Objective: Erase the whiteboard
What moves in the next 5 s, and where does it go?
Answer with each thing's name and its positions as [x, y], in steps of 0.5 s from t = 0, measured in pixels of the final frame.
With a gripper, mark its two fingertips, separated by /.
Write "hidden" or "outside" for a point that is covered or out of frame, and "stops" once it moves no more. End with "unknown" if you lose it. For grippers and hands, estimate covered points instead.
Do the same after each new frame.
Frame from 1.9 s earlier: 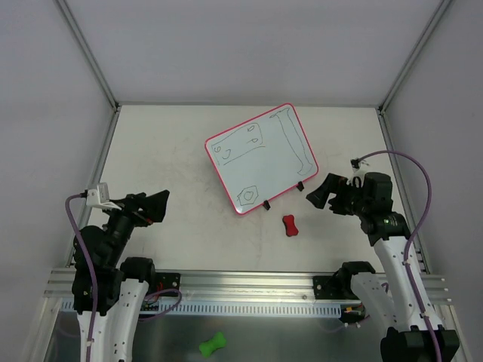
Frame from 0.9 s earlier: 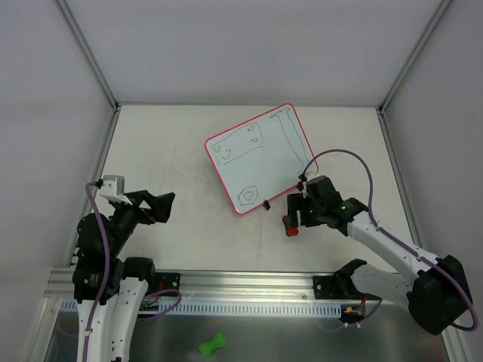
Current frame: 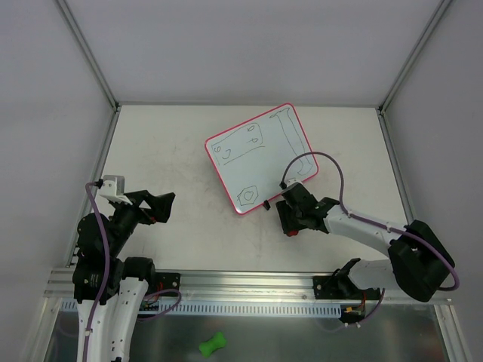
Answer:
red bone-shaped eraser: [290, 225] [290, 225] [285, 216] [270, 192] [246, 160] [233, 154] [224, 153] [220, 151] stops
robot's left gripper: [149, 190]/[173, 192] [149, 190]/[173, 192] [149, 190]/[173, 192] [152, 190]/[176, 192] [180, 185]/[196, 181] [191, 156]/[200, 154] [196, 145]/[203, 143] [201, 142]/[205, 141] [208, 143]/[211, 143] [208, 145]/[211, 145] [205, 145]/[207, 145]
robot's right gripper: [283, 227]/[296, 223] [285, 226]/[293, 224] [286, 225]/[292, 223] [268, 188]/[274, 186] [243, 159]/[249, 157] [232, 155]/[237, 152] [221, 151]/[227, 148] [216, 150]/[222, 146] stops

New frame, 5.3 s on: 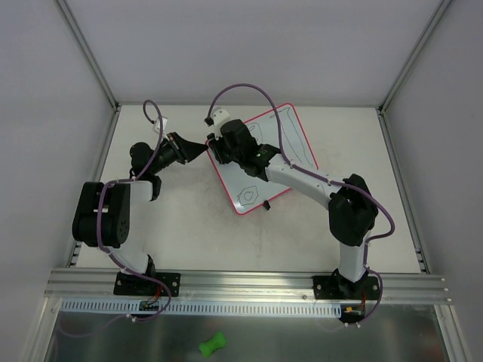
robot's right gripper: [215, 150]/[220, 147] [213, 151]/[218, 148] [217, 148]/[223, 145] [222, 144]/[227, 141] [215, 155]/[220, 151] [219, 156]/[224, 153] [243, 149]/[249, 147] [228, 164]/[233, 161] [220, 171]/[225, 167] [236, 157]/[241, 155] [251, 149]/[257, 147]

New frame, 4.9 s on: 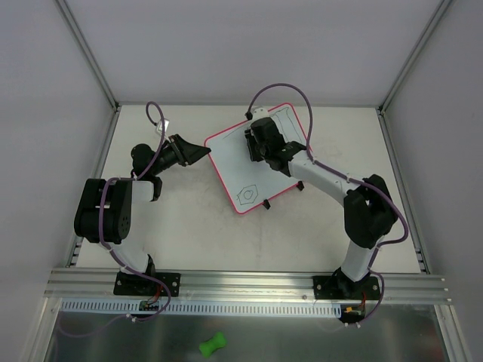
red bone-shaped eraser: hidden [248, 136] [242, 136] [233, 137] hidden hidden hidden hidden hidden hidden [259, 132]
robot's left gripper: [207, 148]/[210, 148] [207, 148]/[210, 148] [216, 144]/[219, 144] [217, 147]/[220, 147] [218, 150]/[219, 150] stops
robot's right gripper: [251, 150]/[257, 148] [247, 140]/[253, 138] [241, 129]/[247, 127] [231, 137]/[237, 134] [226, 141]/[231, 138] [222, 146]/[226, 142] [239, 133]/[245, 131] [264, 123]/[270, 121] [242, 133]/[247, 131] [226, 143]/[231, 140] [264, 128]/[269, 127]

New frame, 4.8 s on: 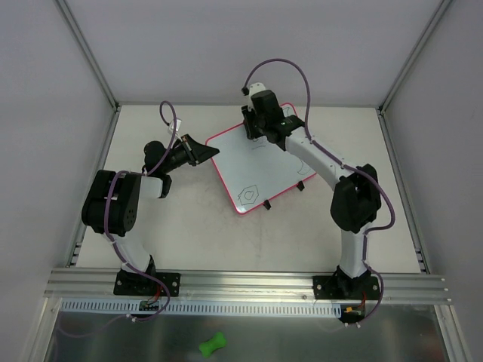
red bone-shaped eraser: [251, 128] [269, 136] [245, 148] [250, 149] [261, 145] [260, 126] [280, 114] [292, 109] [282, 122] [283, 124] [295, 127]
robot's right gripper: [248, 128]/[253, 126] [267, 136]/[272, 135] [242, 148]/[247, 145] [244, 150]/[249, 148] [261, 147]/[266, 145] [256, 126]/[261, 125] [286, 107]/[291, 108] [290, 107]/[295, 108] [278, 121]/[283, 120] [276, 123]/[281, 123] [297, 126]/[302, 127]

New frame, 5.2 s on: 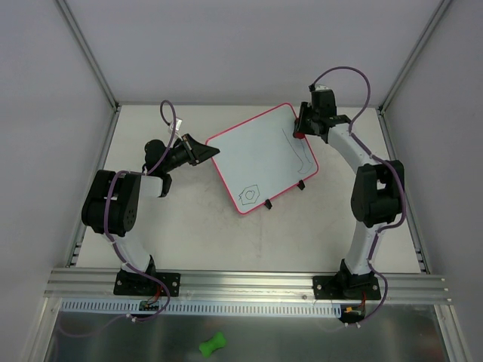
red bone-shaped eraser: [300, 128] [288, 133] [299, 135] [302, 137] [289, 141] [300, 145] [304, 140] [295, 118] [288, 105] [271, 108] [291, 106]
robot's right gripper: [296, 127]/[301, 128] [277, 132]/[283, 131] [297, 132]/[301, 134] [298, 135]/[303, 137] [281, 142]/[286, 142] [301, 143]/[306, 145] [303, 144]/[307, 146] [293, 116]/[298, 118] [285, 102]/[289, 103] [268, 106]/[273, 106] [288, 103]/[293, 103]

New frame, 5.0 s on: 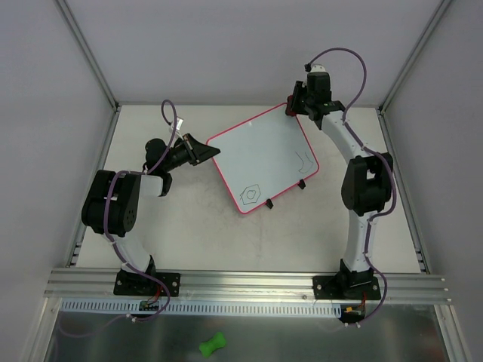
red bone-shaped eraser: [292, 106] [299, 137] [306, 154] [313, 172] [312, 172] [306, 163] [303, 161] [305, 165] [302, 165] [287, 170] [297, 167]
robot's right gripper: [290, 104]/[295, 105] [295, 137]/[300, 138] [299, 146]/[304, 148] [312, 170]/[317, 172] [315, 166]/[320, 168] [307, 155]/[312, 157] [302, 156]/[306, 158] [304, 163]/[308, 165] [298, 163]/[302, 165] [285, 168]/[289, 169] [299, 164]/[303, 167]

